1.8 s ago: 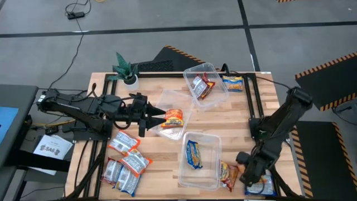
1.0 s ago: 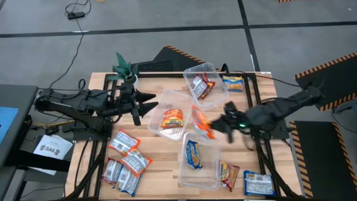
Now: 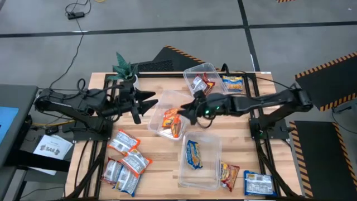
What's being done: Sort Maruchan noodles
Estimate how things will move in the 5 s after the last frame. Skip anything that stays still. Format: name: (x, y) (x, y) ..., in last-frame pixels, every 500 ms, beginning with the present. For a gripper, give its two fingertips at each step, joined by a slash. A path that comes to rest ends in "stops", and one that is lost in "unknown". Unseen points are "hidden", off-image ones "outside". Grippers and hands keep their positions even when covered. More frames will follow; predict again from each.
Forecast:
orange noodle packet: (124, 143) (124, 143) (124, 143) (124, 145) (125, 143) (138, 135) (166, 119) (174, 115) stops
robot's left gripper: (156, 93)/(158, 100) (136, 133)/(138, 139) (121, 141)/(128, 144) (122, 141)/(129, 144) (126, 142)/(127, 143) (128, 128)/(128, 128) (164, 112)/(164, 112) (173, 108)/(175, 112) (156, 130)/(158, 139) (133, 158)/(141, 164) (138, 160)/(145, 166)
robot's right gripper: (177, 112)/(181, 107) (205, 109)/(209, 102) (205, 109)/(210, 102) (204, 111)/(209, 104) stops

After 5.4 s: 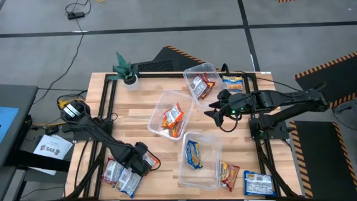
orange noodle packet: (142, 161) (141, 157) (145, 154) (147, 156) (147, 156) (147, 157) (148, 158) (145, 155) (147, 142) (157, 131) (170, 126)
robot's left gripper: (135, 157)/(141, 162) (137, 157)/(137, 157) (137, 142)/(137, 142) (146, 129)/(146, 129) (137, 148)/(141, 152) (140, 147)/(150, 157) (144, 151)/(154, 160) (145, 151)/(147, 153) (142, 149)/(142, 150) (169, 116)/(169, 116) (169, 112)/(172, 120)

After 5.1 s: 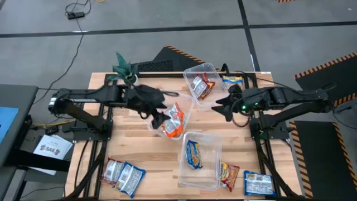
dark red noodle packet: (228, 175) (228, 175) (228, 175) (228, 175) (230, 175) (237, 173) (235, 158) (221, 122) (208, 87) (207, 95) (207, 95)
robot's left gripper: (167, 108)/(171, 117) (163, 93)/(165, 102) (162, 94)/(164, 103) (162, 94)/(164, 102) (162, 94)/(164, 102) (162, 94)/(164, 102) (162, 94)/(164, 102) (162, 94)/(164, 102) (162, 94)/(164, 102) (163, 101)/(163, 109) (143, 149)/(144, 159)
robot's right gripper: (212, 108)/(216, 102) (217, 100)/(220, 94) (240, 151)/(241, 144) (237, 176)/(240, 165) (226, 181)/(227, 169) (228, 176)/(229, 173) (245, 170)/(245, 169) (222, 95)/(222, 95) (213, 84)/(215, 83) (213, 83)/(220, 79) (220, 98)/(227, 92)

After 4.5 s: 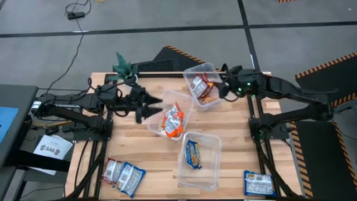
dark red noodle packet: (113, 172) (113, 172) (113, 172) hidden hidden hidden (120, 156) (141, 129) (182, 100) (202, 92) (205, 94)
blue noodle packet: (130, 179) (130, 179) (130, 179) (130, 179) (131, 179) (134, 178) (138, 178) stops
robot's left gripper: (163, 101)/(163, 109) (143, 149)/(144, 159) (112, 163)/(118, 173) (117, 160)/(113, 172) (114, 164)/(110, 175) (114, 168)/(114, 168) (111, 159)/(111, 159) (139, 131)/(139, 131) (180, 101)/(180, 101) (208, 87)/(208, 87) (208, 80)/(211, 85)
robot's right gripper: (213, 83)/(220, 79) (220, 98)/(227, 92) (219, 98)/(225, 92) (216, 99)/(224, 93) (217, 99)/(224, 93) (217, 99)/(224, 93) (217, 99)/(224, 93) (216, 99)/(223, 92) (214, 89)/(218, 83) (221, 83)/(222, 76) (221, 83)/(222, 76)

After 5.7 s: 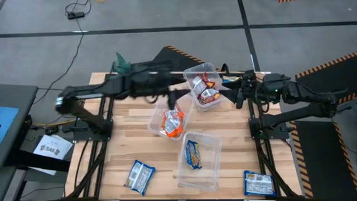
blue noodle packet: (233, 83) (233, 83) hidden (233, 83) (233, 83) (232, 83) (232, 83) (229, 86) (219, 92) (210, 115) (202, 150)
robot's left gripper: (187, 80)/(191, 89) (161, 84)/(163, 91) (158, 86)/(159, 94) stops
robot's right gripper: (219, 91)/(222, 84) (218, 91)/(221, 85) (214, 74)/(222, 73) (232, 67)/(242, 71) (234, 80)/(242, 87) (231, 82)/(235, 91) (230, 86)/(233, 93) (238, 84)/(238, 84) (235, 54)/(235, 54) (214, 113)/(214, 113) (209, 150)/(209, 150)

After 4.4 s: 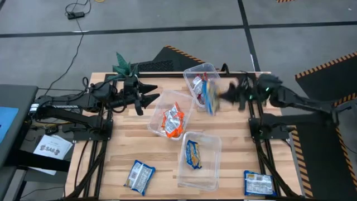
blue noodle packet: (211, 97) (204, 146) (201, 156) (202, 154) stops
blue noodle packet: (259, 184) (259, 184) (259, 184) (259, 184) (259, 184) (259, 184) (259, 184) (249, 182) (212, 163) (199, 165) (200, 169)
robot's left gripper: (158, 86)/(160, 94) (157, 85)/(159, 92) (160, 93)/(159, 101) (160, 97)/(159, 104) (161, 103)/(159, 110) (161, 101)/(160, 108) (161, 101)/(160, 108) (161, 99)/(160, 107) (161, 99)/(160, 107) (160, 99)/(160, 106) (159, 118)/(155, 124)
robot's right gripper: (215, 95)/(215, 95) (211, 148)/(211, 148) (209, 152)/(209, 150) (219, 156)/(221, 144) (255, 181)/(257, 168) (259, 190)/(263, 177) (261, 188)/(263, 179) (256, 189)/(256, 189) (214, 160)/(214, 159) (201, 167)/(201, 162) (207, 157)/(205, 148)

